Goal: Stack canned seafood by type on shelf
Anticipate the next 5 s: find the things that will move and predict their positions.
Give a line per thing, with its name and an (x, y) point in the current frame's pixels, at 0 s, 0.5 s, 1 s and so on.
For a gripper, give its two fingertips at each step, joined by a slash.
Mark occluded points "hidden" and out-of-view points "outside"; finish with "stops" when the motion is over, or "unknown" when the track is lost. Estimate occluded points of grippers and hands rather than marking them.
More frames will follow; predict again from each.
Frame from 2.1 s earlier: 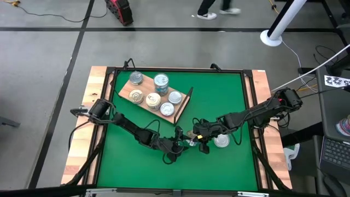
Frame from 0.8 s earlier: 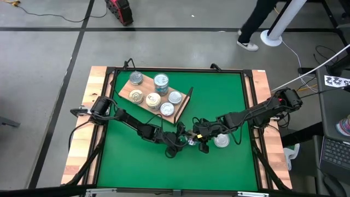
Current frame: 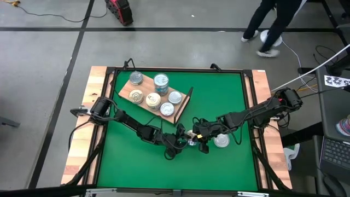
gold-lidded can with pink label: (191, 137) (191, 137) (193, 140) (190, 137) (175, 126) (158, 113) (144, 103) (140, 99) (137, 95) stops
robot's left gripper: (191, 138)/(188, 144) (191, 139)/(188, 144) (192, 141)/(190, 147) (188, 139)/(188, 146) (173, 130)/(174, 136) (159, 118)/(161, 123) (140, 105)/(142, 111) (134, 99)/(136, 104) (135, 95)/(136, 101) (135, 94)/(137, 100) (135, 95)/(137, 103)
robot's right gripper: (193, 142)/(193, 141) (193, 144)/(193, 139) (195, 138)/(195, 133) (197, 132)/(197, 127) stops

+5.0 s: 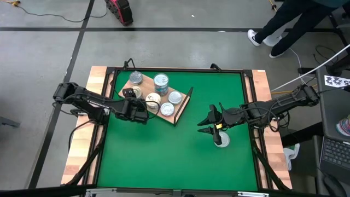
robot's left gripper: (135, 95)/(137, 103) (138, 94)/(140, 103) (153, 101)/(157, 110) (178, 119)/(181, 130) (191, 132)/(193, 143) stops
robot's right gripper: (198, 131)/(198, 125) (199, 131)/(199, 126) (208, 135)/(208, 131) (220, 150)/(219, 145) (226, 158)/(225, 153) (225, 150)/(224, 146) (222, 147)/(222, 144) (222, 146)/(222, 145) (222, 149)/(221, 145) (221, 149)/(221, 145) (220, 146)/(220, 145)

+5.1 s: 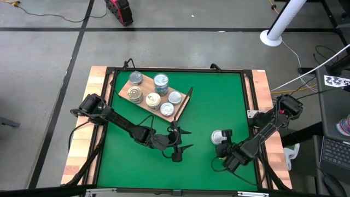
silver can with red label: (218, 137) (215, 139) (214, 142) (214, 144) (214, 146) (213, 147) (211, 148) (208, 148) stops
robot's left gripper: (192, 134)/(193, 145) (192, 137)/(193, 148) (193, 138)/(192, 150) (193, 139)/(193, 150) (205, 147)/(204, 157) (206, 143)/(204, 153) (205, 145)/(204, 155) (204, 144)/(202, 154) (204, 147)/(201, 156) stops
robot's right gripper: (220, 145)/(220, 145) (215, 147)/(215, 147) (213, 151)/(213, 151) (214, 154)/(214, 154) (215, 155)/(215, 155) (216, 157)/(216, 157) (217, 158)/(217, 158) (217, 157)/(217, 157) (216, 146)/(216, 146) (218, 152)/(218, 148) (215, 158)/(214, 151)

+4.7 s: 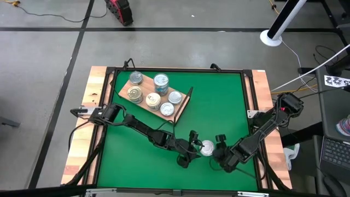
robot's left gripper: (204, 147)/(201, 156) (204, 147)/(201, 156) (204, 147)/(201, 156) (204, 147)/(201, 156) (204, 149)/(201, 158) (204, 149)/(201, 158) (202, 142)/(205, 151) (200, 140)/(204, 147) (200, 141)/(204, 147) (201, 144)/(206, 150) (204, 145)/(206, 149)

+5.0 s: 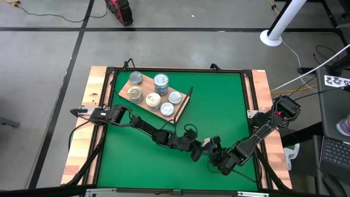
silver can with red label: (208, 146) (208, 146) (202, 146) (190, 125) (177, 103) (174, 96) stops
robot's left gripper: (204, 145)/(206, 149) (204, 146)/(206, 149) (198, 145)/(200, 149) (184, 123)/(187, 126) (168, 99)/(172, 101) (168, 93)/(173, 93) (169, 94)/(173, 93) (168, 95)/(172, 93) (173, 95)/(176, 92) stops
robot's right gripper: (210, 155)/(210, 154) (213, 158)/(212, 154) (216, 149)/(215, 145) (210, 125)/(210, 121) (194, 97)/(194, 92) (194, 76)/(195, 72) (190, 74)/(190, 71) (188, 79)/(188, 76) (188, 81)/(188, 78) stops

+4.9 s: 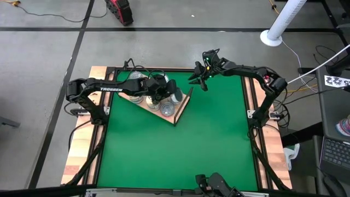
robot's left gripper: (172, 95)/(177, 92) (171, 94)/(176, 91) (171, 95)/(176, 92) (170, 96)/(175, 93) (165, 93)/(170, 90) (152, 82)/(155, 82) (136, 86)/(137, 87) (144, 101)/(144, 101) (137, 105)/(137, 105) stops
robot's right gripper: (189, 83)/(188, 79) (190, 84)/(189, 81) (190, 84)/(189, 81) (190, 84)/(189, 81) (190, 84)/(189, 81) (194, 78)/(194, 75) (207, 70)/(207, 66) (220, 89)/(220, 85) (223, 91)/(223, 88) (219, 100)/(219, 97) (218, 109)/(219, 105)

